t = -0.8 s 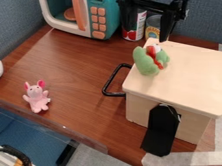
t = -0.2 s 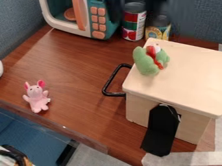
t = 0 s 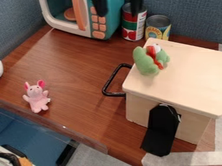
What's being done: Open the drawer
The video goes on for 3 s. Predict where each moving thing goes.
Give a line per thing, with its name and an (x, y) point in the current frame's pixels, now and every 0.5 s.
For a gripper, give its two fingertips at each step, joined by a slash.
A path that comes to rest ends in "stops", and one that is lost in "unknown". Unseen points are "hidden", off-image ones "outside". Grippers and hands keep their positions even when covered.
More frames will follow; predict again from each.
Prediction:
wooden drawer with red front and black handle: (162, 87) (162, 87) (162, 87) (162, 87) (162, 87) (139, 80) (133, 78)
black robot gripper: (102, 16)/(135, 16) (83, 35)/(111, 36) (80, 60)/(104, 61) (90, 76)/(108, 76) (100, 93)/(112, 91) (84, 85)/(90, 84) (78, 83)/(85, 81)

